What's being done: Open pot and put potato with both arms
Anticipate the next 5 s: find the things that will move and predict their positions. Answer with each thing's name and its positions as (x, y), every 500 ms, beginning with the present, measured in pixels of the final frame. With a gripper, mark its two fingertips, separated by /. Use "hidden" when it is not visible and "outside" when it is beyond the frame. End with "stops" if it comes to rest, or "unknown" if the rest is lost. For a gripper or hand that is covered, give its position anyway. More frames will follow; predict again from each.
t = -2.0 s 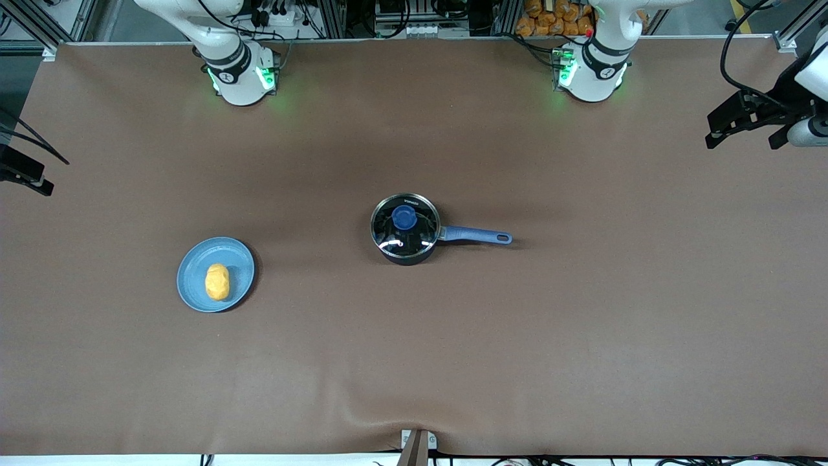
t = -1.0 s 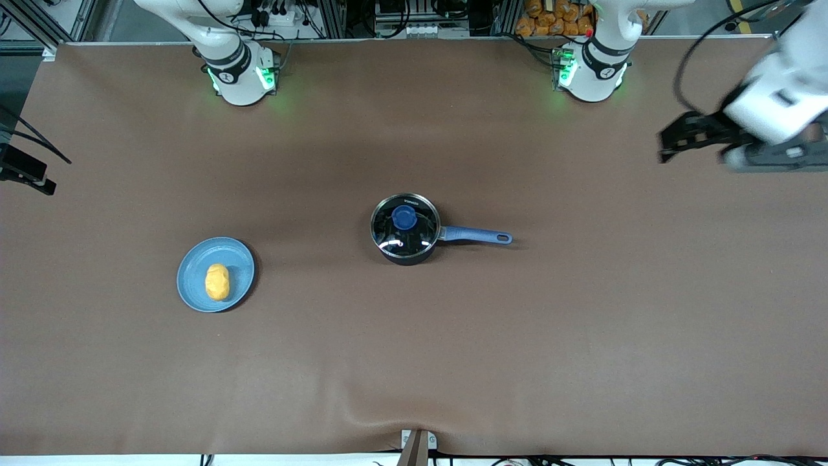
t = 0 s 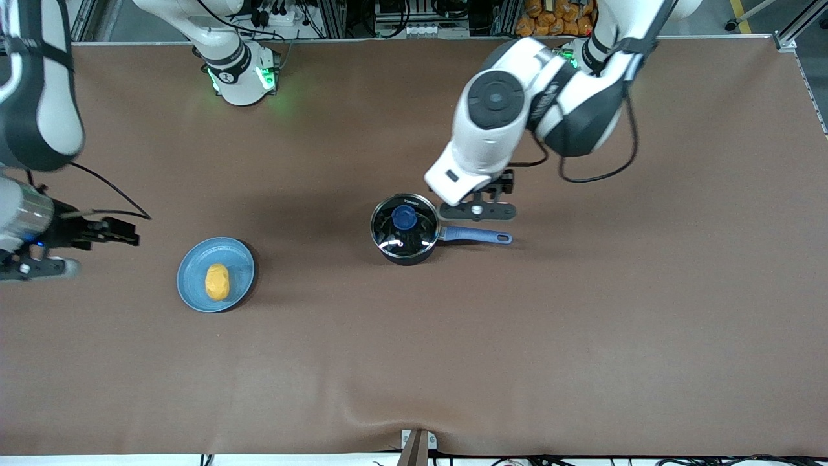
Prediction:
glass lid with blue knob: (405, 225) (405, 225) (405, 225) (405, 225) (405, 225) (417, 228) (439, 232) (549, 251) (619, 257) (633, 254) (621, 255)
yellow potato: (217, 281) (217, 281) (217, 281) (218, 281) (220, 281) (218, 283) (217, 284) (248, 277) (316, 257) (373, 237) (405, 232)
robot's left gripper: (444, 193)/(488, 194) (400, 210)/(440, 205) (387, 216)/(423, 208) (388, 222)/(423, 212) (388, 225)/(420, 216) (393, 226)/(415, 219) (424, 227)/(450, 221) (542, 248)/(571, 245) (615, 260)/(641, 256) (633, 254)/(656, 252) (616, 254)/(638, 254)
robot's right gripper: (94, 246)/(138, 241) (161, 275)/(197, 271) (191, 285)/(223, 283) (201, 283)/(232, 281) (206, 282)/(230, 281) (209, 284)/(228, 283) (205, 286)/(226, 283) (235, 279)/(257, 275) (301, 261)/(323, 256) (360, 237)/(383, 232) (393, 229)/(415, 225)

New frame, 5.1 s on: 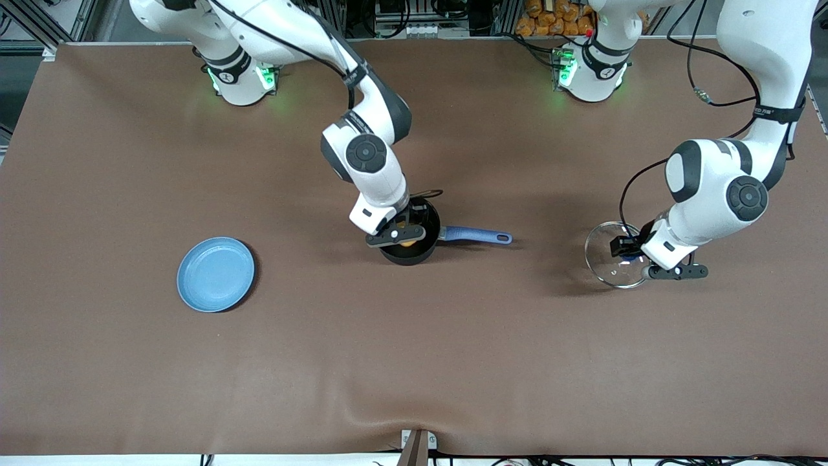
robot's left gripper: (614, 254)/(636, 253) (603, 257)/(624, 257) (602, 263)/(633, 263) (645, 255)/(687, 256) (730, 193)/(786, 193) (738, 156)/(797, 156) (722, 149)/(778, 149) (730, 143)/(785, 142) (728, 143)/(784, 142) (733, 147)/(791, 145) (731, 155)/(788, 153)
robot's right gripper: (394, 230)/(415, 227) (395, 235)/(415, 233) (400, 231)/(421, 228) (401, 231)/(422, 229) (396, 236)/(429, 233) (358, 235)/(397, 234) (223, 264)/(267, 269) (107, 252)/(157, 257) (54, 225)/(105, 230) (41, 225)/(90, 231) (45, 229)/(94, 232)

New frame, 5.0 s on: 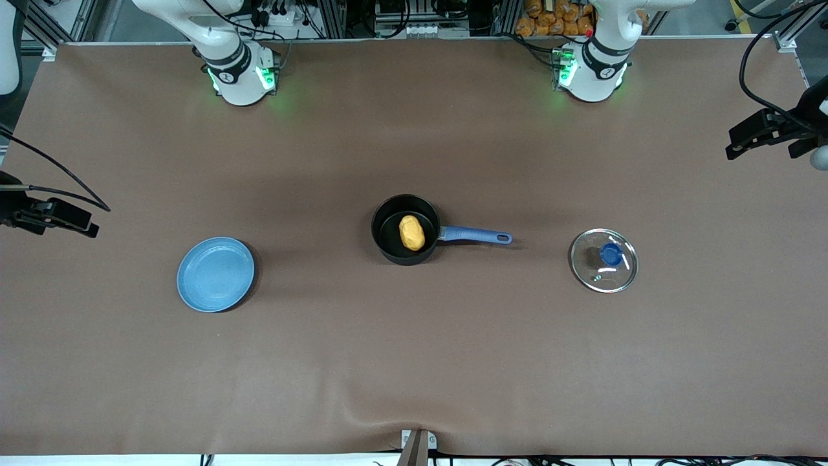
robot's right gripper: (45, 229)/(94, 232) (47, 229)/(96, 230) (45, 226)/(94, 227) (43, 227)/(93, 227) (52, 228)/(102, 227) (56, 228)/(107, 226) (55, 227)/(106, 226) (55, 227)/(106, 226) (36, 197)/(91, 192) (32, 170)/(88, 161) (35, 165)/(91, 156)

